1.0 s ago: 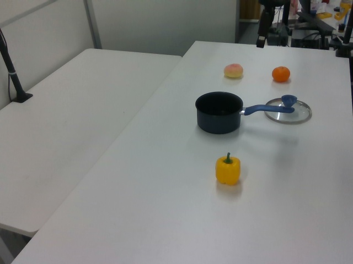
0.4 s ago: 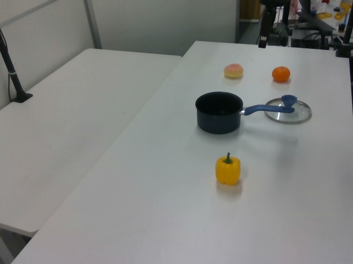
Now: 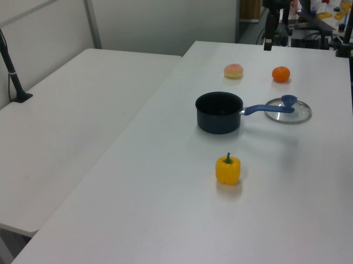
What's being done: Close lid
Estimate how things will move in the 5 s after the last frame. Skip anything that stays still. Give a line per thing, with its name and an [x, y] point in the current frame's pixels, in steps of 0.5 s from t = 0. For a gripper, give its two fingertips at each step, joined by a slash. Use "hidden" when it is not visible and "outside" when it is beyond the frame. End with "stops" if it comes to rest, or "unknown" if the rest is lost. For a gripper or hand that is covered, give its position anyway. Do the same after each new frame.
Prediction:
glass lid with blue knob: [288, 109] [288, 109] [288, 109] [288, 109] [288, 109] [288, 109] [288, 109] [288, 110] [288, 109] [284, 87] [268, 60]
gripper: [270, 42]/[267, 50] [271, 41]/[268, 50] [275, 34]/[272, 46] [286, 35]/[282, 46] [294, 50]/[289, 61] [297, 74]/[296, 84] [291, 88]/[292, 101] [288, 93]/[289, 107] [287, 99]/[289, 108] [284, 77]/[285, 86] [270, 48]/[268, 55]

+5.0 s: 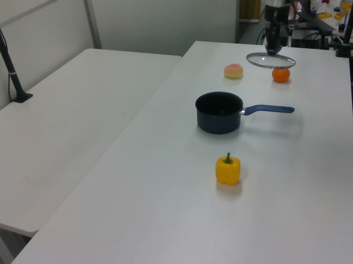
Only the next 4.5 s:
glass lid with blue knob: [271, 59] [246, 69] [231, 91] [225, 95] [221, 98] [219, 100] stops
gripper: [273, 49]/[271, 57] [248, 58]/[245, 66] [231, 80]/[229, 90] [225, 83]/[223, 93] [221, 87]/[220, 98] [219, 88]/[218, 99] [219, 90]/[218, 101] [218, 84]/[214, 100] [230, 64]/[221, 77] [271, 32]/[260, 41]

